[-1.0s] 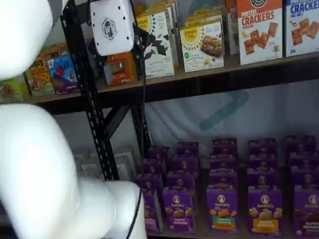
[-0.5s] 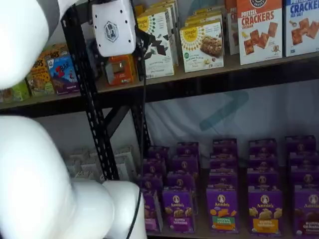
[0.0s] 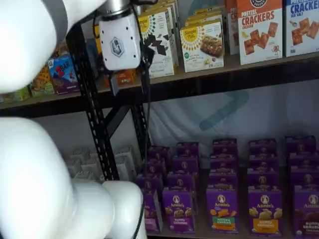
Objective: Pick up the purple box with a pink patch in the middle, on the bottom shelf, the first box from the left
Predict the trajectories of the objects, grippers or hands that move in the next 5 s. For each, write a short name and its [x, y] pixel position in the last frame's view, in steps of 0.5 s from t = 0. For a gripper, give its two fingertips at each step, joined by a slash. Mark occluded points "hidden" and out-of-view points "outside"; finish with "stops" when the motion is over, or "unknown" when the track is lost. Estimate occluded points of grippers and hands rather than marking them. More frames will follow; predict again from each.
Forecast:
gripper: [116, 90]/[144, 89] [123, 113]/[150, 113] [131, 137]/[156, 138] [134, 153]/[158, 154] [136, 167]/[159, 168] [138, 185]/[160, 186] [137, 200]/[159, 202] [138, 210]/[159, 212] [139, 216]/[159, 217] [139, 218]/[159, 219] [143, 217]/[162, 217]

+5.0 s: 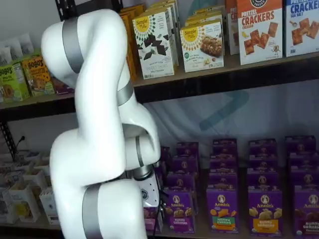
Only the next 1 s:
gripper: [143, 217]/[162, 217] [142, 211]/[161, 212] [140, 202]/[158, 202]

